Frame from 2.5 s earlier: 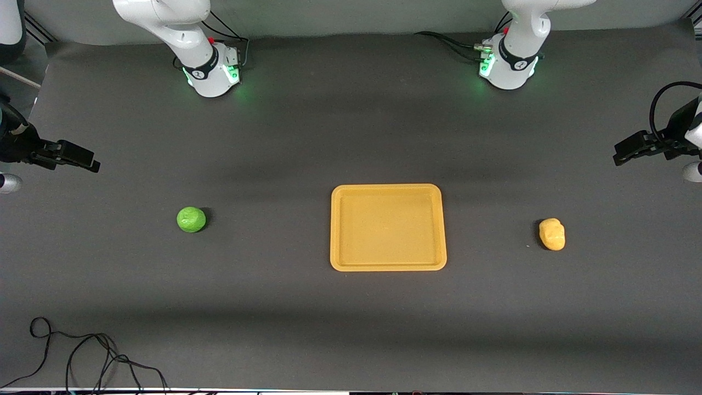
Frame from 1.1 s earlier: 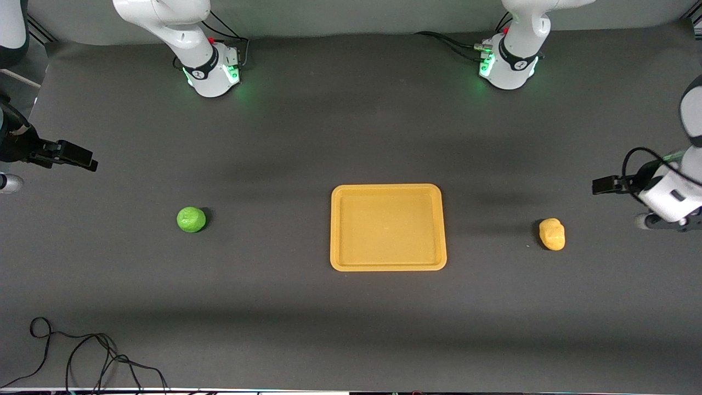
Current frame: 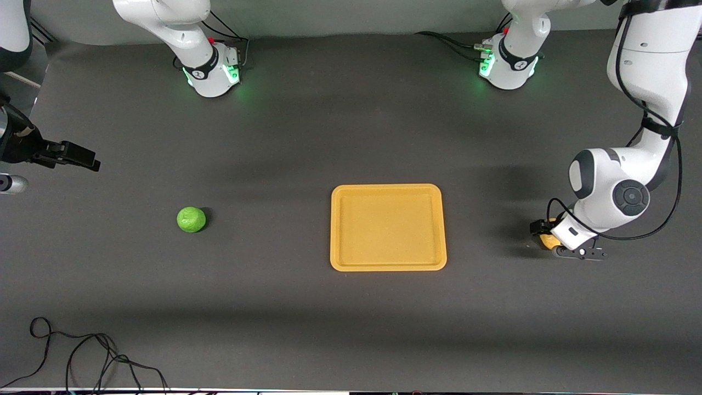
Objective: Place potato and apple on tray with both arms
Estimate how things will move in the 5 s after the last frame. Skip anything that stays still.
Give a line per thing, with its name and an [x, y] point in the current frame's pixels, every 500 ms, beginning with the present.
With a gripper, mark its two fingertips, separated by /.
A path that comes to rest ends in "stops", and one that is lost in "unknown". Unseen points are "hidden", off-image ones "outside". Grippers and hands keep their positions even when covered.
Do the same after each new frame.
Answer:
yellow potato: [552, 234] [555, 234] [544, 232] [497, 229] [441, 228] [425, 228] stops
robot's left gripper: [536, 233]/[566, 236] [539, 236]/[559, 237] [548, 229]/[571, 232] [479, 221]/[502, 227] [420, 230]/[440, 234] [412, 228]/[432, 231] [415, 228]/[435, 230] [412, 228]/[440, 230] [420, 231]/[451, 232] [505, 228]/[543, 224] [589, 206]/[633, 205]
robot's right gripper: [57, 164]/[97, 167] [58, 164]/[98, 167] [58, 165]/[98, 167] [58, 168]/[98, 171] [59, 169]/[99, 172] [59, 169]/[99, 172] [60, 169]/[100, 172] [81, 170]/[120, 171] [119, 183]/[153, 183] [152, 211]/[182, 212] [170, 220]/[197, 221]

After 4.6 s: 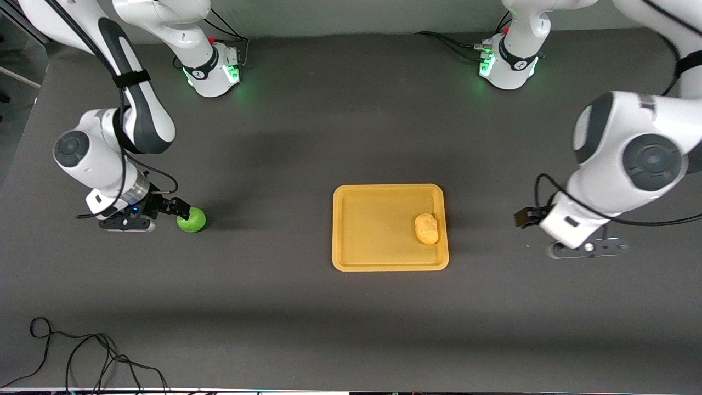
green apple: [191, 219] [191, 219] [173, 214] [152, 207] [187, 198] [282, 184] [360, 180] [387, 202] [382, 219] [381, 224] [381, 226]
robot's left gripper: [524, 224]/[565, 221] [601, 198]/[647, 196] [624, 168]/[673, 165] [614, 165]/[662, 162] stops
robot's right gripper: [157, 217]/[186, 218] [172, 219]/[200, 220] [179, 218]/[200, 219] [163, 216]/[185, 217] [106, 192]/[134, 191] [232, 188]/[262, 189] [357, 178]/[385, 178] [377, 202]/[401, 201] [368, 221]/[392, 221] stops

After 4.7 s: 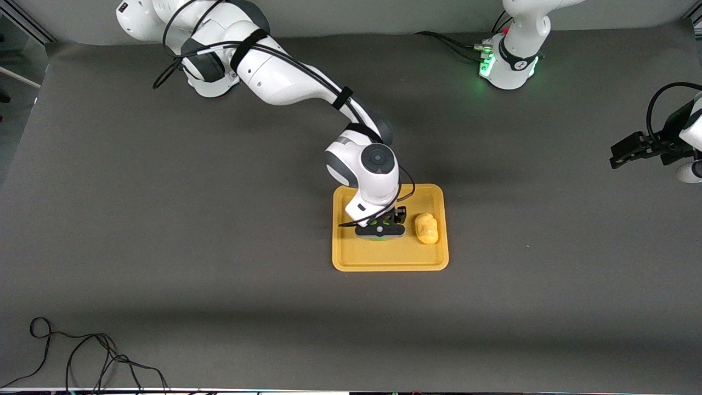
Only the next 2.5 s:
robot's right gripper: [368, 227]/[391, 226] [367, 224]/[396, 223] [358, 219]/[391, 220] [283, 197]/[323, 202] [170, 194]/[213, 196] [79, 178]/[120, 179]

